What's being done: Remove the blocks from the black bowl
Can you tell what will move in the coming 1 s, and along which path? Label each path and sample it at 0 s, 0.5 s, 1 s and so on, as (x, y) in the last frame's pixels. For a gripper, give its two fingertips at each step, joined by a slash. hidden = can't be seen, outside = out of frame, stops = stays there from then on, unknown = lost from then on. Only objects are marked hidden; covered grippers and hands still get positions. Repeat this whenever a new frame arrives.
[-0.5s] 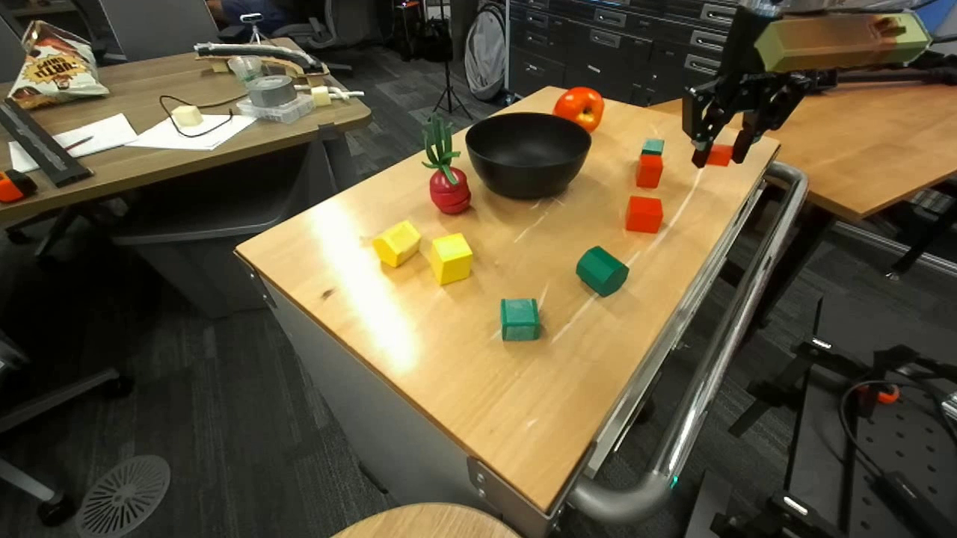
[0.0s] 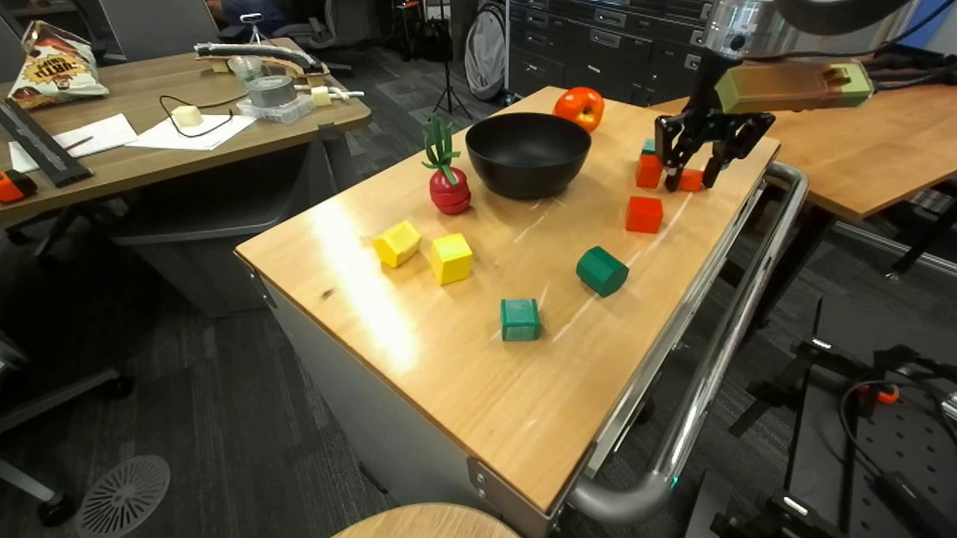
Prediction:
gripper: (702, 186)/(671, 190) (712, 168)/(656, 174) (728, 51)/(666, 45)

